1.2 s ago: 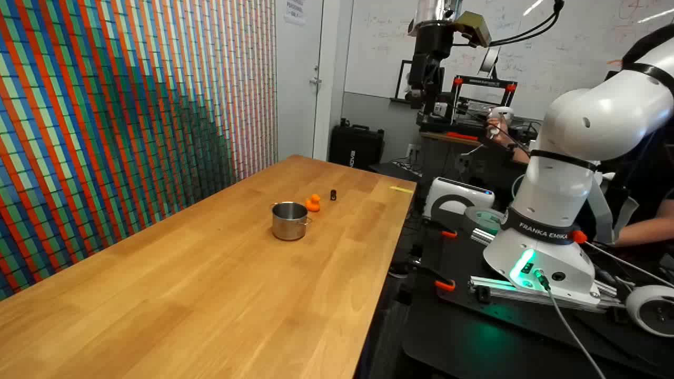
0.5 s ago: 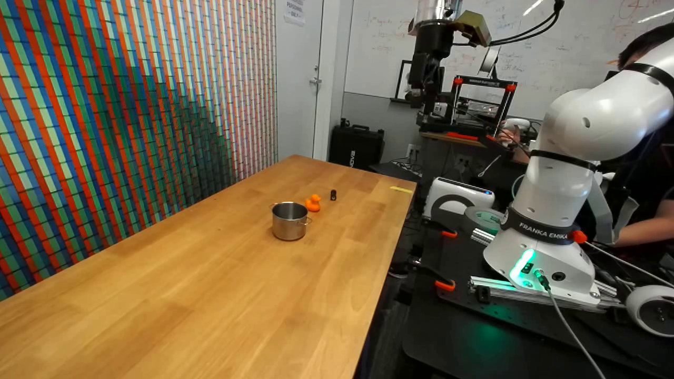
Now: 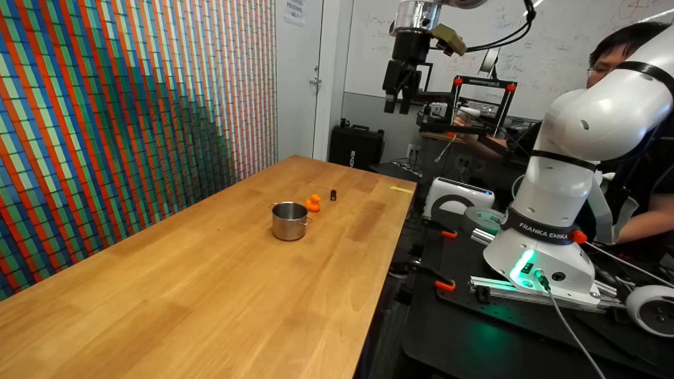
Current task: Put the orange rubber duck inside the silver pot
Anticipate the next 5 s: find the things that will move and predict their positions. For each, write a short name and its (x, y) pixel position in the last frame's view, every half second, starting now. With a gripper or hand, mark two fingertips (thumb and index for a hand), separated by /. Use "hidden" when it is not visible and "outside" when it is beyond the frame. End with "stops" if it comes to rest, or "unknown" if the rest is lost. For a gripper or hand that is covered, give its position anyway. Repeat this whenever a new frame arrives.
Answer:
orange rubber duck: (313, 203) (313, 203) (313, 203) (313, 203) (313, 203) (313, 203) (308, 197) (301, 190) (300, 188) (294, 198) (289, 215)
operator's hand: (460, 118)/(453, 121) (422, 134)/(414, 134) (410, 148)/(401, 151) (418, 154)/(410, 156) (429, 158)/(420, 159) (430, 159)/(422, 160) (435, 146)/(426, 147) (441, 135)/(432, 136) (428, 146)/(420, 148) (421, 144)/(412, 147) (438, 128)/(430, 130)
gripper: (403, 114)/(389, 113) (352, 132)/(335, 136) (321, 165)/(304, 174) (317, 189)/(301, 200) (321, 195)/(305, 206) (326, 203)/(314, 212) (312, 202)/(304, 206) (304, 189)/(295, 192) (304, 183)/(294, 185) (301, 201)/(291, 205) (299, 193)/(278, 200)

